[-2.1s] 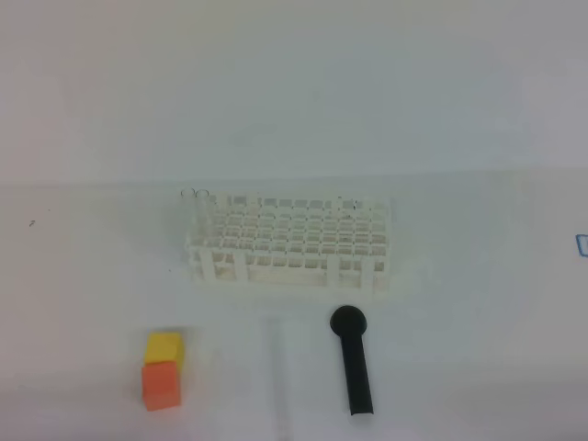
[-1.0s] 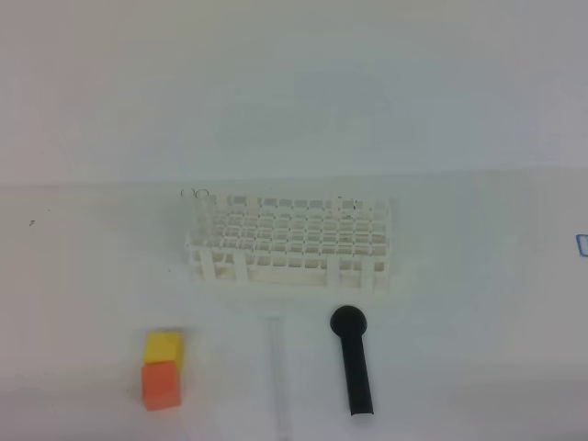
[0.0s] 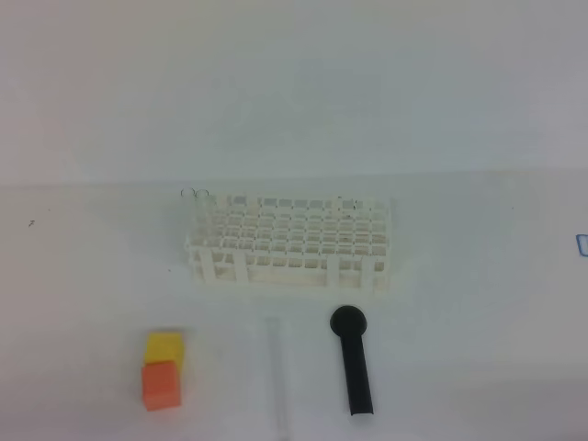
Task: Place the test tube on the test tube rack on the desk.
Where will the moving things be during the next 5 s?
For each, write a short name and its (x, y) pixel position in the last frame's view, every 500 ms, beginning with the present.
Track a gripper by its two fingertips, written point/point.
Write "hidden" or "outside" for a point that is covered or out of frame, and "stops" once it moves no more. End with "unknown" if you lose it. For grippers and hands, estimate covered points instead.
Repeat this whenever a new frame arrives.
clear glass test tube: (278, 381) (278, 381) (278, 381) (278, 381) (278, 381) (278, 381) (278, 381) (277, 365) (283, 264) (315, 140) (280, 272)
left gripper: outside outside outside outside (276, 426)/(307, 424) (273, 430)/(301, 428) (271, 435)/(294, 433) (266, 422)/(286, 422) (265, 322)/(284, 325) (297, 202)/(318, 211) (289, 322)/(311, 342)

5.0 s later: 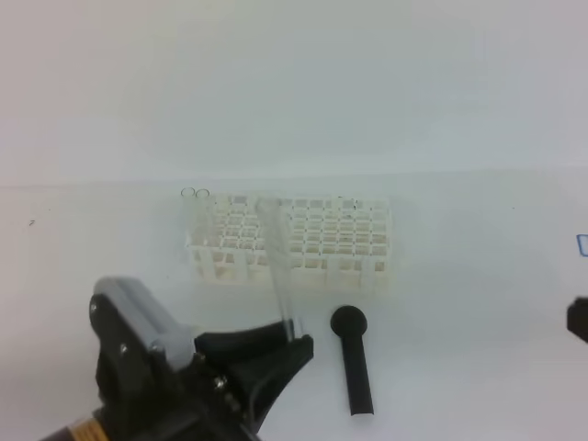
clear glass test tube: (280, 272) (259, 283) (279, 317) (295, 344) (296, 347) (314, 344) (403, 321) (456, 312) (483, 312) (474, 307) (460, 307)
left gripper: (289, 322)/(311, 342) (287, 335)/(309, 357) (295, 365)/(315, 389) (302, 389)/(321, 414) (305, 389)/(327, 415) (299, 376)/(328, 401) (308, 384)/(325, 403) (313, 387)/(325, 404) (313, 387)/(326, 403) (265, 392)/(279, 408) (193, 400)/(208, 417)
right gripper: (576, 301)/(568, 319) (427, 283)/(423, 304) (353, 279)/(340, 328) (286, 276)/(270, 339) (257, 277)/(253, 307) (273, 276)/(269, 307) (354, 257)/(348, 292) (402, 250)/(395, 286) (428, 250)/(420, 286) (420, 245)/(411, 279) (406, 247)/(397, 278)

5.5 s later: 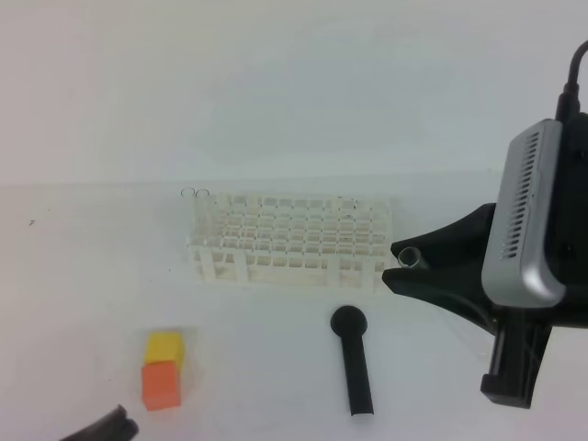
clear glass test tube: (447, 307) (443, 307) (438, 308) (435, 303) (435, 298) (467, 213) (298, 171) (235, 187) (224, 199) (221, 206) (219, 213)
left gripper: (121, 408)/(137, 426) (37, 336)/(57, 353) outside outside outside outside outside outside outside outside outside
right gripper: (391, 249)/(382, 277) (388, 247)/(378, 275) (385, 246)/(376, 275) (384, 240)/(374, 268) (385, 234)/(374, 263) (472, 138)/(448, 150) (302, 101)/(282, 113) (226, 128)/(211, 141) (214, 145)/(200, 158) (208, 155)/(194, 170) (203, 165)/(188, 181)

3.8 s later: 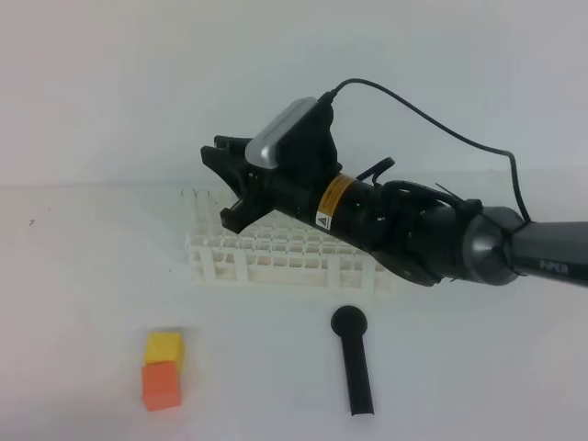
clear glass test tube: (225, 196) (222, 203) (220, 210) (221, 219) (226, 228) stops
right gripper: (216, 141)/(202, 153) (211, 151)/(196, 165) (205, 161)/(191, 176) (210, 130)/(197, 143) (221, 70)/(212, 81) outside outside outside outside outside outside

